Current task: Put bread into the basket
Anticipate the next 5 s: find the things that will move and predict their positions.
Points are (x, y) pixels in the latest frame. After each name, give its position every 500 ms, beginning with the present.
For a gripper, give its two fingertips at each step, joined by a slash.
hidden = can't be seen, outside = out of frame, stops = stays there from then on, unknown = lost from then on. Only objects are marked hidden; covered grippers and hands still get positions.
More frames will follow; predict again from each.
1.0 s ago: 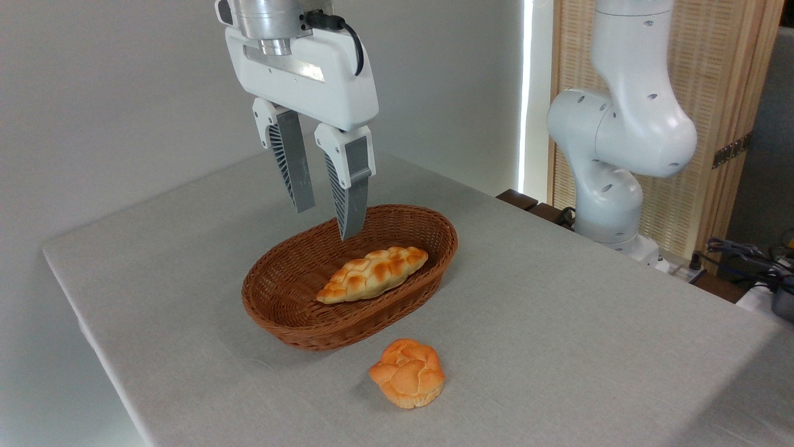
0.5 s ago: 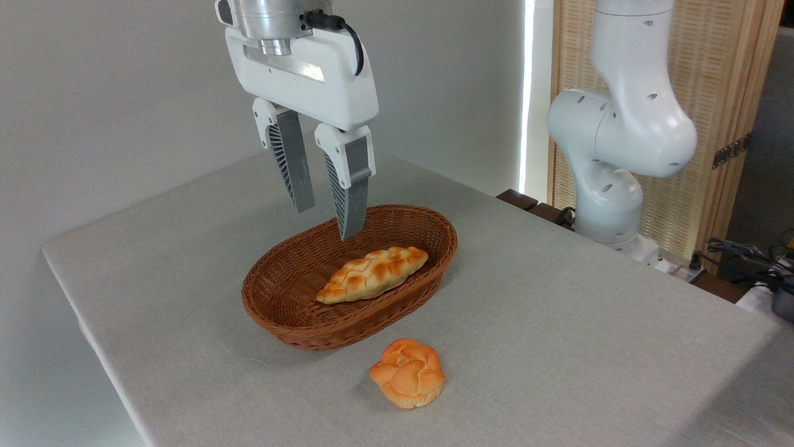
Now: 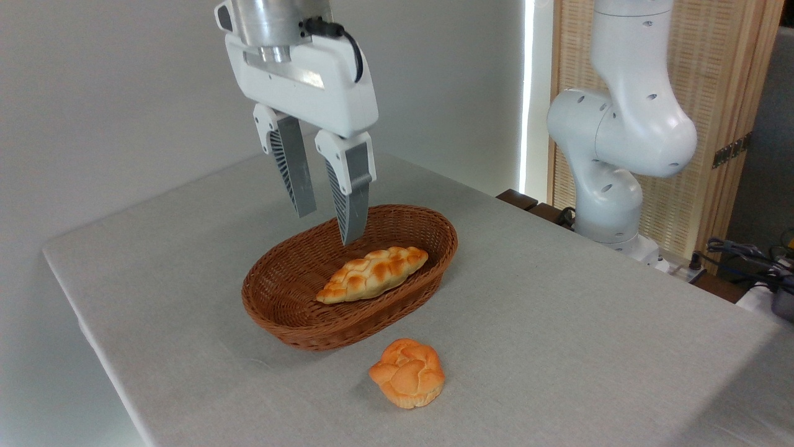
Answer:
round orange bread roll: (408, 374) (408, 374) (408, 374) (407, 375) (407, 375) (406, 376) (406, 375) (406, 374) (358, 274) (300, 262) (290, 282)
white gripper with grey fingers: (306, 214)/(352, 242) (340, 302)/(390, 333) (364, 319)/(409, 355) (388, 337)/(429, 377) (391, 337)/(427, 379) (395, 349)/(428, 391) (397, 352)/(423, 382) (400, 356)/(418, 372) (353, 254)/(367, 267) (297, 247)/(307, 258) (284, 256)/(300, 271)

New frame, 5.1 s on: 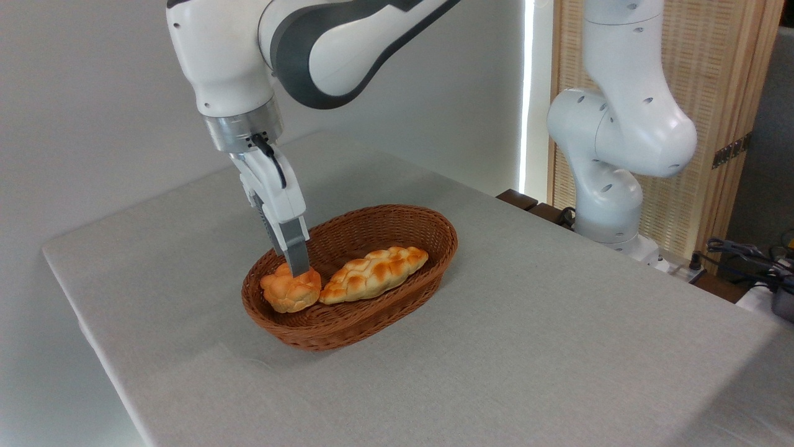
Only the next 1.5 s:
white gripper with grey fingers: (284, 257)/(301, 273) (288, 213)/(320, 241) (299, 186)/(340, 215) (305, 194)/(349, 225)

